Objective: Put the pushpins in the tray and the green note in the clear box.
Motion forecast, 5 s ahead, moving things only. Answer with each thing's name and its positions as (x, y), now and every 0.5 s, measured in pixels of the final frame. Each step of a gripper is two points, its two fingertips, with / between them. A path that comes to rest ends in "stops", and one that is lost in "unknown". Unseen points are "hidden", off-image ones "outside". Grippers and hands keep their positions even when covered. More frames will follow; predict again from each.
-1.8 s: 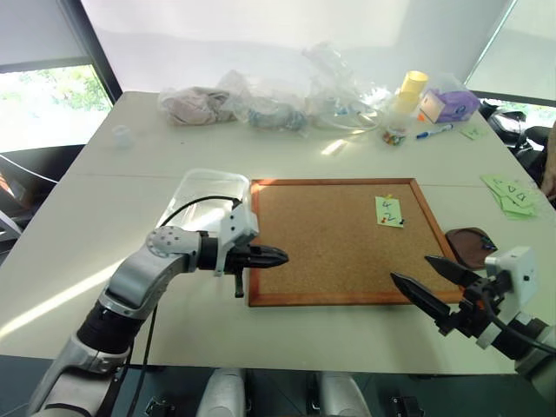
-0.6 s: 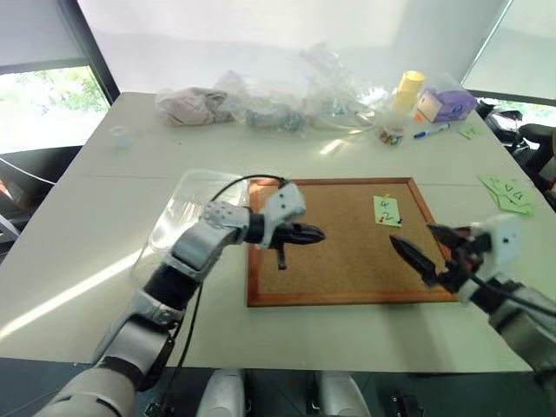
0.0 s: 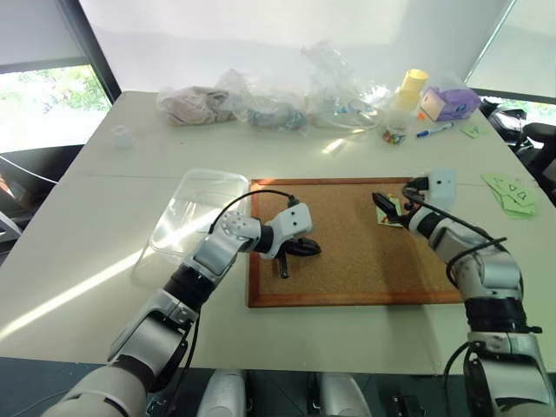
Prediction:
right gripper: (373, 193)/(407, 189) (371, 195)/(397, 191) (377, 194)/(393, 191) (383, 192)/(390, 191) (382, 192)/(387, 191) (379, 193)/(384, 192) (388, 187)/(393, 186) (399, 181)/(403, 180) (450, 213)/(454, 212) (477, 235)/(483, 234) (471, 235)/(488, 235)

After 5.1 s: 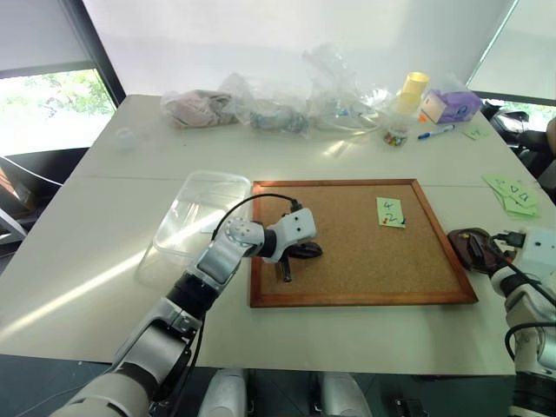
dark pushpin: (403, 222) (403, 222) (403, 222) (403, 222) hidden hidden hidden hidden hidden (470, 248) (470, 248)
right gripper: (470, 235)/(489, 235) (418, 212)/(454, 221) (387, 215)/(415, 220) (397, 218)/(407, 218) (423, 204)/(428, 203) (455, 237)/(459, 235) (460, 239)/(472, 240) (458, 225)/(482, 231) (455, 211)/(493, 222) (380, 214)/(414, 218) (378, 217)/(392, 217)

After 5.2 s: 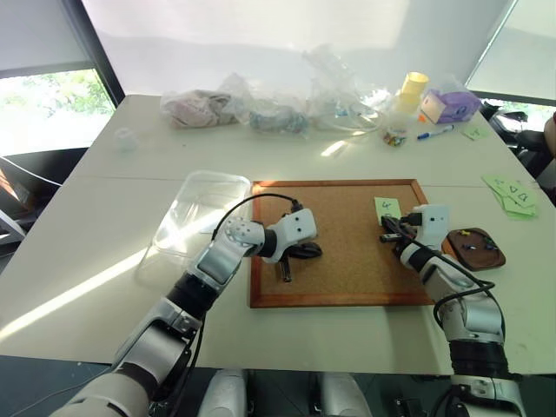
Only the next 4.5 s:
green note: (388, 212) (397, 205) (411, 187) (407, 179) (391, 188) (376, 196) (356, 223) (354, 235) (344, 204) (264, 186)
left gripper: (322, 252)/(321, 254) (322, 252)/(321, 253) (345, 225)/(334, 222) (381, 185)/(360, 176) (383, 186)/(371, 181) (384, 186)/(381, 185) (365, 214)/(363, 212) (365, 227)/(363, 225) (354, 196)/(352, 194) (274, 178)/(272, 176)
right gripper: (382, 217)/(387, 216) (391, 210)/(396, 209) (404, 192)/(409, 191) (409, 179)/(414, 177) (415, 169)/(420, 168) (420, 160)/(426, 159) (471, 207)/(477, 206) (466, 233)/(479, 233) (457, 217)/(469, 218) (393, 214)/(414, 203)

